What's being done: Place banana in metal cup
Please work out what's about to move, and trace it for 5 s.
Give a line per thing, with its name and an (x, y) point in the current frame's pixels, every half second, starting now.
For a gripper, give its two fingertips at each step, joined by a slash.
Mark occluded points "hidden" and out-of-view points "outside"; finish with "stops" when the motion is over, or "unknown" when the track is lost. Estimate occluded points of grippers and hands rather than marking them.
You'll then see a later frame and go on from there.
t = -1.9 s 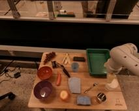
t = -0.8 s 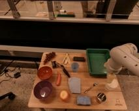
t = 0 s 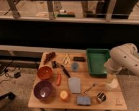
robot's right gripper: (109, 82)/(104, 66) (105, 77)/(102, 63) (101, 74)/(98, 60) (95, 72)/(93, 58) (94, 72)/(93, 58) (92, 72)/(90, 58) (80, 70)/(79, 56) (75, 66)/(73, 52) (70, 64)/(69, 51) (67, 63)/(66, 50) (67, 62)/(66, 49)

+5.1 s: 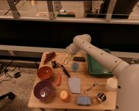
robot's right gripper: (67, 62)/(66, 49) (68, 61)/(67, 48) (66, 60)/(65, 48) (66, 60)/(64, 48) (65, 60)/(64, 49) (65, 61)/(65, 50) (66, 61)/(65, 51) (65, 62)/(65, 52) (65, 62)/(65, 53) (66, 59)/(65, 55) (66, 59)/(65, 55)

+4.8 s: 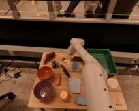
peeled banana: (67, 59) (65, 58) (65, 56) (65, 55) (66, 55) (68, 58) (72, 63) (72, 63) (72, 63) (76, 66) (81, 73)
robot's right gripper: (66, 59)/(65, 55) (66, 55)/(66, 55) (66, 52)/(66, 51) (67, 51)/(67, 50) (67, 53)/(67, 52) (70, 55)/(70, 54) (75, 59)/(74, 58) (74, 59)/(74, 58) (74, 59)/(74, 58) (78, 63)/(78, 62) (82, 70)/(82, 69)

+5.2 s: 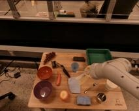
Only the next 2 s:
peeled banana: (83, 75) (84, 77) (86, 78) (88, 82) (89, 86)
robot's right gripper: (85, 72)/(85, 71) (90, 75)/(90, 74) (90, 75)/(90, 74) (90, 78)/(90, 77) (94, 83)/(94, 82)

